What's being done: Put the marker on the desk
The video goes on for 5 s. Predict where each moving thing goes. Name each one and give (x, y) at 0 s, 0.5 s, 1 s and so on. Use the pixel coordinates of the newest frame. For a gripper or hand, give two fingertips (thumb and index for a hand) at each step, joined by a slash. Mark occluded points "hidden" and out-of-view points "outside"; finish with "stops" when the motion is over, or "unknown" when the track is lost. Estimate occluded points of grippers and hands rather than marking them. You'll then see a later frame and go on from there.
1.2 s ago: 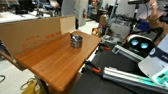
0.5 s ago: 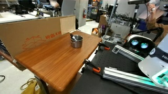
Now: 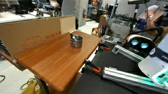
white marker with black cap: (75, 39) (75, 39) (75, 39) (75, 39) (75, 39) (75, 39) (75, 39) (75, 39) (75, 39) (76, 37) (77, 30)
human hand: (151, 16)/(148, 13) (150, 22)/(146, 17) (149, 27)/(145, 22) (149, 31)/(145, 26) (149, 32)/(144, 28) (149, 33)/(143, 29) (150, 33)/(144, 29) (150, 33)/(144, 30) (149, 33)/(144, 29) (147, 29)/(142, 25) (144, 23)/(140, 20)
gripper: outside (96, 13)/(89, 12) (91, 22)/(85, 23) (88, 28)/(82, 31) (84, 32)/(76, 35) (80, 33)/(73, 37) (77, 34)/(70, 38) (74, 36)/(71, 38) (74, 36)/(72, 37) (74, 35)/(72, 36) (75, 28)/(73, 28)

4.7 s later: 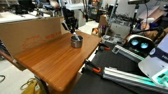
white marker with black cap: (76, 36) (79, 26) (86, 24) (89, 29) (88, 32) (88, 35) (87, 36) (86, 36) (85, 36) stops
human hand: (146, 26)/(142, 22) (142, 22)/(138, 19) (138, 28)/(134, 26) (136, 33)/(133, 31) (132, 36)/(129, 35) (129, 38)/(126, 37) (128, 39)/(125, 38) (127, 40)/(124, 38) outside outside outside
gripper: (74, 33)/(72, 34) (77, 22)/(75, 22) (86, 20)/(84, 20) (89, 26)/(87, 27) (89, 30)/(87, 31) (86, 33)/(84, 34) (84, 35)/(83, 35) (84, 33)/(80, 34) (83, 30)/(77, 32) (80, 22)/(72, 22) (80, 22)/(72, 23)

